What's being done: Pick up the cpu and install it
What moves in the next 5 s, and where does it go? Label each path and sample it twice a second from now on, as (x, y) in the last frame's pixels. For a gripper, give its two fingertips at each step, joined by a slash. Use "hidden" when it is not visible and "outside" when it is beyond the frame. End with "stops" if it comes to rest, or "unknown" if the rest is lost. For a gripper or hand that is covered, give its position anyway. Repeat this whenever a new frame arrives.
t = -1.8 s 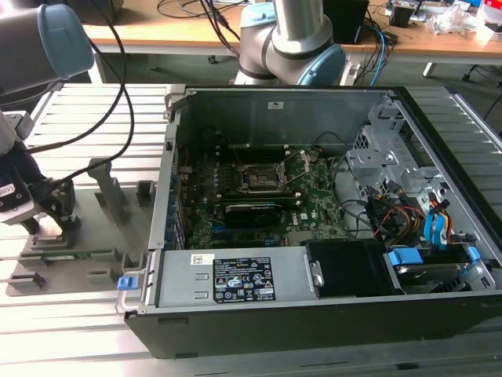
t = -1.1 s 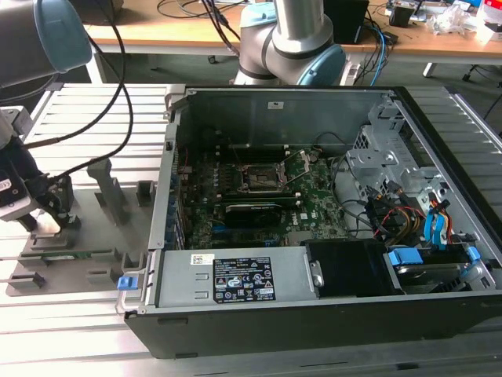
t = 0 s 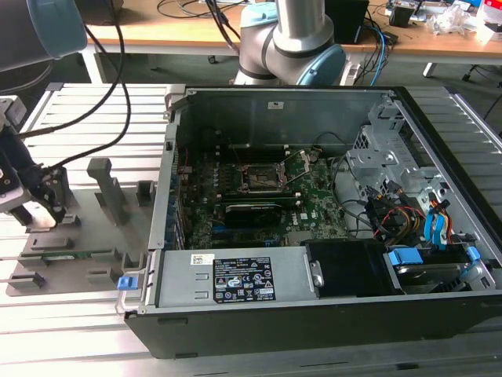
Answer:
square silver CPU: (41, 217) (38, 214) (35, 210) (32, 206) (28, 202) (25, 198) (22, 194) (18, 190) (15, 186) (10, 179) (6, 172)
gripper: (68, 225)/(41, 228) (66, 222)/(38, 225) (64, 218)/(35, 221) (60, 214)/(31, 217) (58, 211)/(29, 214) (55, 206)/(25, 209) (52, 202)/(21, 205) (49, 199)/(18, 202) (47, 195)/(15, 198) (43, 190)/(11, 193) (38, 183)/(5, 187)

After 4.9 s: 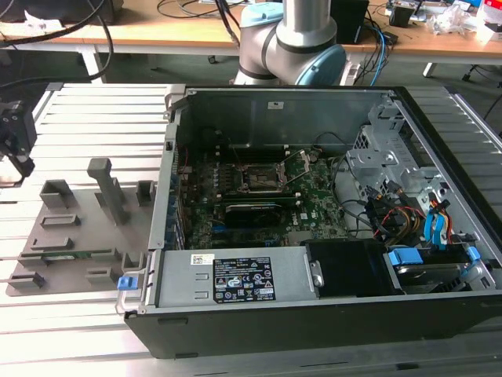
square silver CPU: (6, 174) (3, 167) (1, 163) hidden hidden hidden hidden (1, 122) (13, 121) (32, 121) (52, 121)
gripper: (39, 185)/(6, 188) (35, 179)/(1, 182) (32, 175)/outside (27, 168)/outside (25, 158)/outside (22, 141)/outside (22, 140)/outside (30, 140)/outside (45, 140)/(9, 142) (65, 139)/(30, 142) (85, 139)/(50, 141)

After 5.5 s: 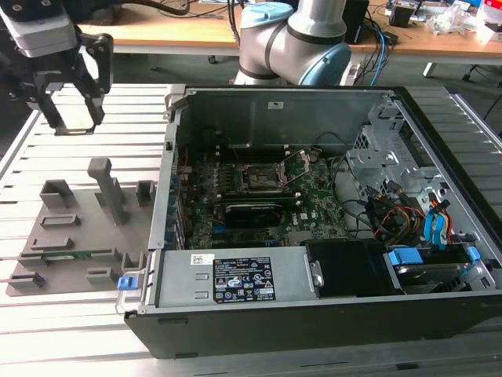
square silver CPU: (76, 120) (101, 120) (126, 120) (148, 120) (164, 120) (187, 121) (211, 121) (232, 121) (252, 121) (266, 121) (274, 120)
gripper: (109, 138)/(75, 141) (130, 138)/(96, 140) (149, 137)/(116, 140) (174, 136)/(141, 139) (192, 136)/(159, 139) (211, 135)/(179, 138) (226, 135)/(194, 138) (248, 135)/(217, 137) (268, 134)/(237, 137) (281, 134)/(250, 136) (291, 133)/(260, 136)

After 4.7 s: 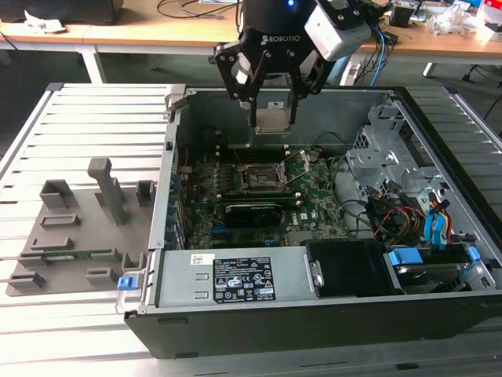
square silver CPU: (272, 121) (275, 119) (278, 118) (280, 116) (280, 118) (280, 120) (280, 126) (280, 129) (279, 130) (278, 129) (276, 127)
gripper: (285, 133)/(254, 136) (294, 133)/(263, 136) (294, 133)/(263, 136) (292, 127)/(262, 130) (291, 128)/(262, 131) (291, 132)/(262, 134) (291, 134)/(262, 137) (291, 140)/(262, 143) (290, 140)/(262, 142) (288, 139)/(261, 141) (286, 135)/(260, 138)

